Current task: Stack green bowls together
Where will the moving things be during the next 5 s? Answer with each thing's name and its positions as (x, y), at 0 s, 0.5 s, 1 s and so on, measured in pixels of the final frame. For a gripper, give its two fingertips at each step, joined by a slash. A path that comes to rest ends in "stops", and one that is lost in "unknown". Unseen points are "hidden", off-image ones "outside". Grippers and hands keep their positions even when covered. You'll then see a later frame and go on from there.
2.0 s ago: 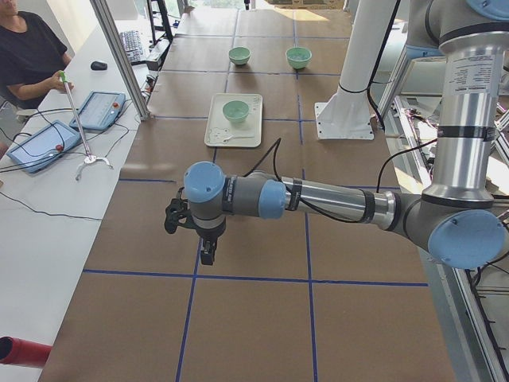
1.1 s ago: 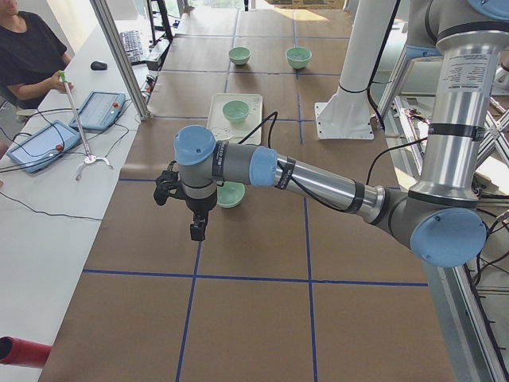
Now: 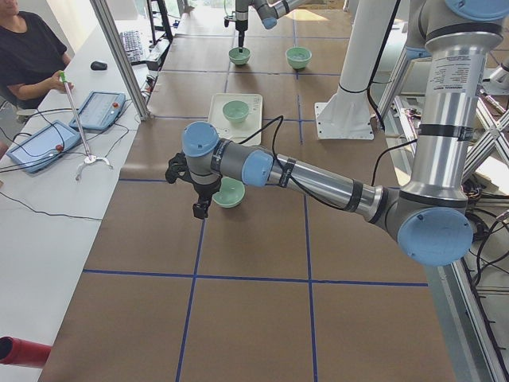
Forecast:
green bowl: (239, 56) (236, 56) (231, 59) (234, 86) (236, 98) (237, 102) (237, 105) stops
robot's left gripper: (205, 216)/(216, 192) (205, 215)/(216, 191) (205, 212)/(216, 189) (205, 213)/(217, 189) (205, 212)/(217, 189) (205, 211)/(217, 188) (205, 210)/(217, 187) (205, 210)/(217, 187) (205, 210)/(216, 186) (215, 208)/(222, 185) (226, 216)/(230, 197)
robot's right gripper: (239, 52)/(240, 46) (239, 55)/(239, 53) (232, 54)/(233, 54) (237, 79)/(237, 78) (239, 95)/(239, 94) (243, 100)/(243, 99) (240, 102)/(240, 101) (239, 102)/(239, 102) (238, 103)/(240, 100) (228, 88)/(235, 83) (228, 71)/(234, 67)

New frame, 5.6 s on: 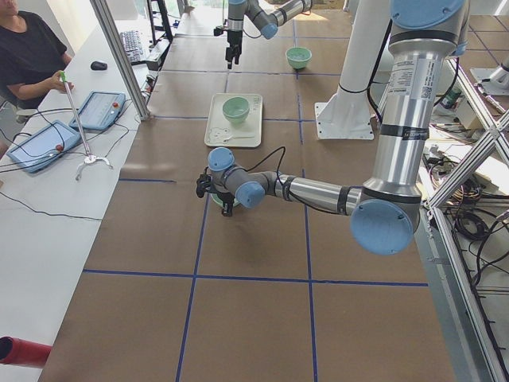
green bowl: (227, 193) (227, 162) (226, 132) (227, 112) (231, 105) (233, 102) (234, 103) (235, 104) (235, 105) (235, 106) hidden
robot's left gripper: (229, 216)/(232, 203) (229, 205)/(229, 204) (224, 157)/(224, 156) (236, 113)/(236, 112) (234, 108)/(234, 107) (235, 111)/(235, 110) (237, 112)/(236, 112) (237, 114)/(237, 113) (237, 114)/(236, 113) (235, 117)/(234, 111) (236, 120)/(235, 104)
robot's right gripper: (228, 70)/(235, 66) (229, 70)/(235, 66) (229, 69)/(235, 65) (229, 55)/(233, 51) (230, 50)/(234, 45) stops

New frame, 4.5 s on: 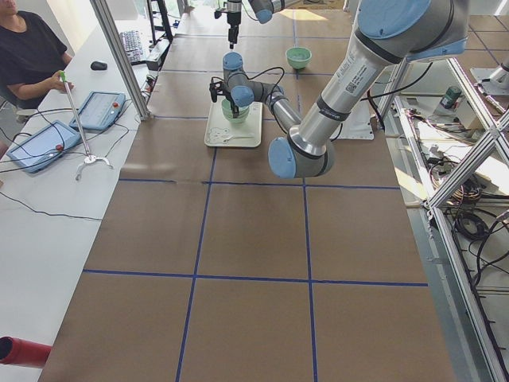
robot's left gripper: (235, 117)/(234, 112) (236, 119)/(235, 104) (226, 137)/(229, 120) (201, 184)/(213, 166) (187, 248)/(205, 227) (204, 268)/(218, 243) (212, 265)/(220, 238) (222, 268)/(227, 241) (219, 266)/(225, 239) (215, 267)/(223, 239) (212, 265)/(220, 237)
robot's right gripper: (230, 50)/(234, 45) (230, 49)/(233, 44) (226, 37)/(230, 33) (227, 21)/(228, 15) (231, 10)/(231, 4) (236, 11)/(236, 5) (236, 11)/(236, 5) (236, 11)/(236, 5) (237, 12)/(237, 6) (238, 15)/(238, 9) (238, 15)/(238, 10)

